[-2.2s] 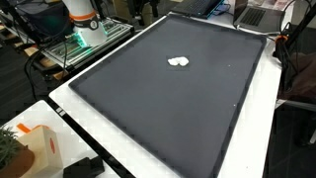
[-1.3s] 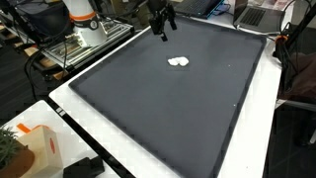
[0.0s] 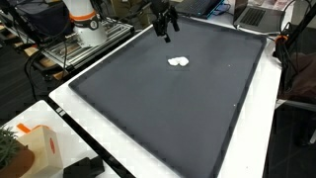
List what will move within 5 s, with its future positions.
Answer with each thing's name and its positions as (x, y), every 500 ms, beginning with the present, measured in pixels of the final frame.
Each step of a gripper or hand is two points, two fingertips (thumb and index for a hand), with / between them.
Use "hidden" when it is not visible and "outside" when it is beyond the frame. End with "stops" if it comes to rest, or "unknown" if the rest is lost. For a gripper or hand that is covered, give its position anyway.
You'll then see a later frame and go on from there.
gripper: (170, 41)/(177, 31) (168, 50)/(176, 40) (169, 53)/(178, 42) (168, 46)/(178, 35) (173, 40)/(184, 30) (173, 41)/(184, 31) (173, 41)/(185, 31) (177, 41)/(189, 32) (180, 43)/(193, 34) (180, 41)/(193, 33) (182, 45)/(195, 39)

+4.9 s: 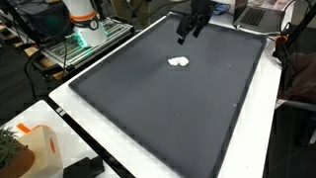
gripper: (180, 44)/(194, 37) (188, 48)/(201, 41) (189, 51)/(202, 43) (187, 59)/(202, 50) (184, 61)/(199, 53) (181, 64)/(196, 55) (182, 65)/(198, 56) (193, 47)/(208, 36) (177, 26)/(196, 20) (173, 23)/(192, 17) (170, 25)/(188, 19)

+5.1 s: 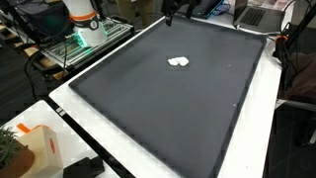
human hand: outside outside outside outside (168, 4)/(167, 10) (174, 2)/(176, 5) (172, 2)/(176, 2) (171, 1)/(176, 3) outside outside outside
gripper: (168, 25)/(186, 18) (161, 12)/(178, 3) (147, 6)/outside (149, 6)/outside outside outside outside outside outside outside outside

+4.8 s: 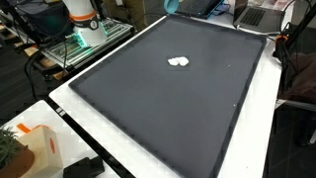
teal measuring cup: (171, 4) (174, 21) (179, 33) (176, 38) (175, 47) (178, 50) (178, 51) (178, 54) (176, 56) (174, 53) (174, 39)
gripper: outside outside (181, 15)/(185, 11) (178, 22)/(182, 18) (178, 33)/(182, 29) (182, 34)/(185, 30) (182, 37)/(186, 32) (183, 40)/(186, 36) (180, 43)/(184, 38) (177, 43)/(182, 38) (178, 13)/(184, 8)

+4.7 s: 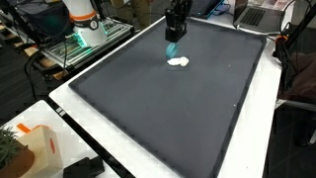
teal measuring cup: (172, 50) (175, 29) (178, 8) (173, 10) hidden hidden hidden hidden hidden hidden hidden
gripper: (174, 36)/(180, 31) outside outside outside outside (153, 17)/(164, 10) (155, 18)/(166, 11) (159, 29)/(171, 21) (165, 45)/(174, 34) (164, 50)/(174, 39) (162, 51)/(173, 40)

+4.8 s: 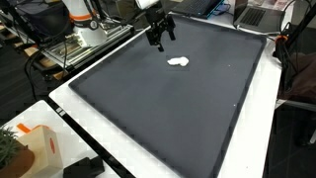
gripper: (163, 51)/(173, 40) (164, 49)/(174, 39) (168, 49)/(178, 39) (171, 52)/(181, 42) (174, 52)/(184, 43) (177, 49)/(187, 41) (180, 48)/(190, 38) (176, 49)/(187, 41) (179, 51)/(190, 43) (184, 52)/(194, 43) (185, 51)/(197, 43)

